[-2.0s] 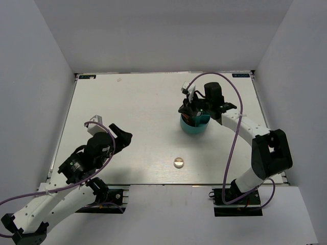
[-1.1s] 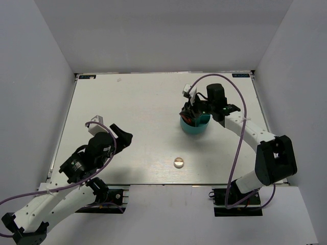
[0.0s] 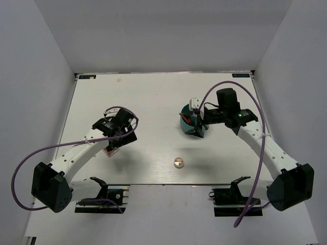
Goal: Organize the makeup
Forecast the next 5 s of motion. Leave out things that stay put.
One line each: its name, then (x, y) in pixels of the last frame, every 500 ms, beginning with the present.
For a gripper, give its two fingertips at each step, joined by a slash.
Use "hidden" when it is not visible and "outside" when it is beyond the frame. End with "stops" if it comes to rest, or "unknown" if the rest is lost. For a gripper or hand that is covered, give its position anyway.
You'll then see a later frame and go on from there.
small square eyeshadow palette: (111, 149) (111, 149) (111, 149) (111, 149) (111, 149) (111, 149) (111, 149) (112, 149) (117, 150) (121, 151) (121, 151)
left gripper: (117, 148)/(136, 139) (103, 150)/(127, 134) (96, 154)/(120, 137) (93, 153)/(115, 135) (94, 150)/(107, 137) (96, 147)/(102, 141) (97, 151)/(103, 144) (99, 151)/(105, 146) (105, 152)/(110, 148) (108, 153)/(113, 148) (97, 149)/(109, 137)
right gripper: (188, 134)/(187, 118) (187, 143)/(186, 125) (186, 144)/(185, 127) (186, 146)/(185, 128) (183, 149)/(181, 131) (181, 150)/(179, 133) (180, 150)/(179, 133) (180, 150)/(179, 133) (180, 150)/(178, 133) (172, 146)/(170, 132) (156, 150)/(153, 137)

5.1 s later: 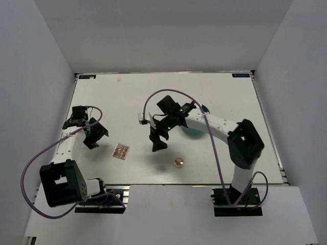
small square eyeshadow palette: (121, 151) (121, 151) (121, 151) (121, 151) (121, 151) hidden hidden hidden (158, 153) stops
left gripper: (95, 148)/(108, 135) (89, 141)/(103, 122) (82, 132)/(96, 112) (78, 129)/(93, 109) (79, 129)/(93, 110) (80, 130)/(94, 110) (80, 131)/(95, 111) (82, 133)/(96, 113) (83, 134)/(96, 114) stops
right gripper: (153, 151)/(150, 138) (135, 158)/(130, 147) (124, 161)/(113, 150) (122, 163)/(105, 153) (122, 161)/(105, 152) (122, 161)/(106, 152) (126, 159)/(110, 151) (154, 161)/(137, 154) (160, 163)/(143, 158) (160, 161)/(142, 158) (159, 160)/(141, 155)

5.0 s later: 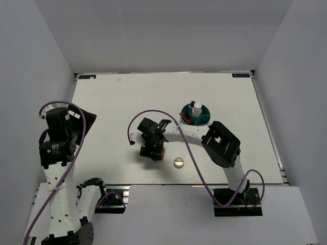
small square eyeshadow palette: (159, 154) (165, 142) (178, 132) (202, 122) (207, 121) (207, 115) (204, 114) (204, 113) (202, 114) stops
left gripper: (83, 136)/(97, 116) (85, 136)/(99, 116) (87, 139)/(101, 117) (88, 139)/(103, 116) (90, 138)/(105, 116) (91, 137)/(105, 116) stops
right gripper: (159, 160)/(141, 155) (161, 148)/(150, 137) (184, 142)/(175, 134) (200, 140)/(196, 128) (205, 138)/(201, 126) (207, 133)/(201, 121) (206, 132)/(199, 120) stops

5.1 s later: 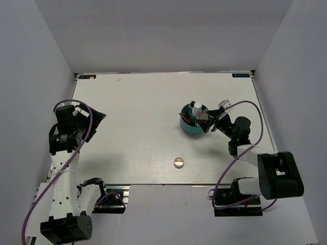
small square eyeshadow palette: (202, 116) (202, 116) (203, 116) (203, 116) (203, 119) (202, 122) stops
left gripper: (92, 136)/(106, 115) (92, 136)/(106, 115) (92, 136)/(106, 115) (93, 136)/(106, 115) (95, 133)/(107, 114) (101, 131)/(111, 114) (108, 131)/(117, 119) (110, 132)/(119, 121) (109, 136)/(119, 124) (109, 138)/(118, 126) (108, 139)/(118, 127)
right gripper: (205, 133)/(197, 121) (205, 133)/(197, 121) (205, 132)/(198, 121) (205, 133)/(197, 122) (204, 133)/(200, 120) (202, 132)/(203, 117) (198, 143)/(197, 133) (190, 165)/(187, 154) (183, 165)/(181, 157) (187, 167)/(185, 159) (187, 168)/(185, 160)

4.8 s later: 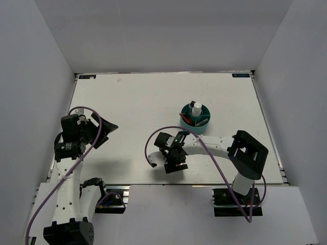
small round gold-lidded jar: (179, 163) (179, 163) hidden hidden (189, 131) (197, 125) (206, 118) (206, 116) (205, 116) (204, 114) (203, 113)
right gripper: (187, 167)/(185, 160) (186, 168)/(184, 160) (185, 167)/(183, 161) (172, 162)/(166, 157) (188, 142)/(190, 132) (197, 132)/(201, 122) (204, 124)/(209, 115) (203, 122)/(209, 114) (202, 120)/(209, 113) (200, 118)/(207, 111) (200, 118)/(207, 111)

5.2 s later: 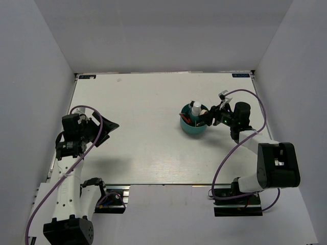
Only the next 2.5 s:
small round gold-lidded jar: (203, 113) (203, 114) (203, 115) (202, 118) stops
left gripper: (109, 137)/(119, 126) (109, 136)/(119, 125) (109, 136)/(119, 125) (109, 136)/(119, 125) (110, 134)/(120, 123) (112, 129)/(122, 119)
right gripper: (200, 118)/(207, 111) (200, 118)/(207, 111) (199, 119)/(207, 112) (201, 120)/(210, 112) (206, 119)/(212, 111) (219, 118)/(212, 110)

